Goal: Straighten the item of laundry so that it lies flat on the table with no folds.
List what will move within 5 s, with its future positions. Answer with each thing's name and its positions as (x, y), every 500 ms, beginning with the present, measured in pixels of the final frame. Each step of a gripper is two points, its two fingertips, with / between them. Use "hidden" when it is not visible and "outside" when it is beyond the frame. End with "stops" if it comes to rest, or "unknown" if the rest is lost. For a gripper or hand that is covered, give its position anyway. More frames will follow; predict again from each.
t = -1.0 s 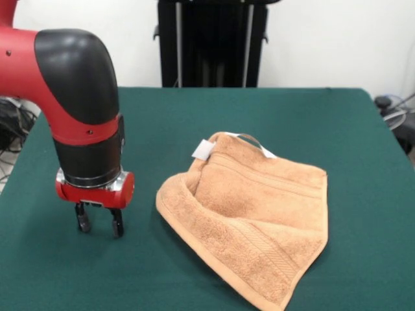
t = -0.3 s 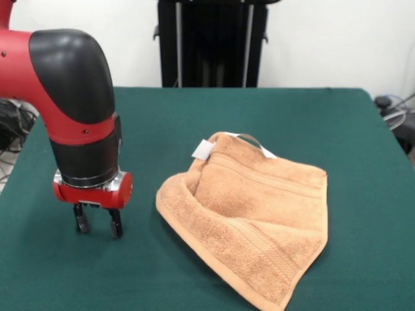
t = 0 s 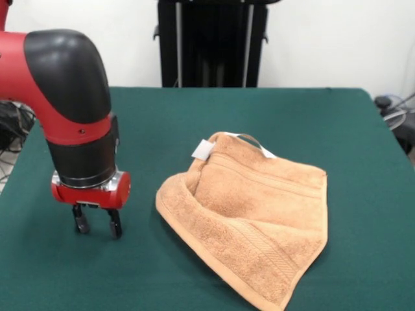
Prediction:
gripper: (115, 237)/(90, 235) (113, 235)/(89, 234) (116, 227)/(92, 227) (94, 172)/(67, 172) (64, 136)/(37, 139) (74, 152)/(49, 158) (96, 164)/(73, 170) (118, 175)/(97, 181) (137, 182)/(117, 189) (145, 184)/(124, 192) (144, 187)/(123, 195)

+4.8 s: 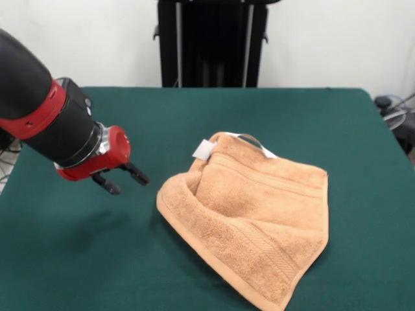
gripper: (145, 184)/(124, 192) (143, 193)/(122, 201) (153, 200)/(132, 208) (161, 203)/(141, 211) (169, 211)/(148, 219) (169, 211)/(149, 219) (171, 211)/(151, 219) (176, 211)/(156, 219) (183, 211)/(163, 220) stops

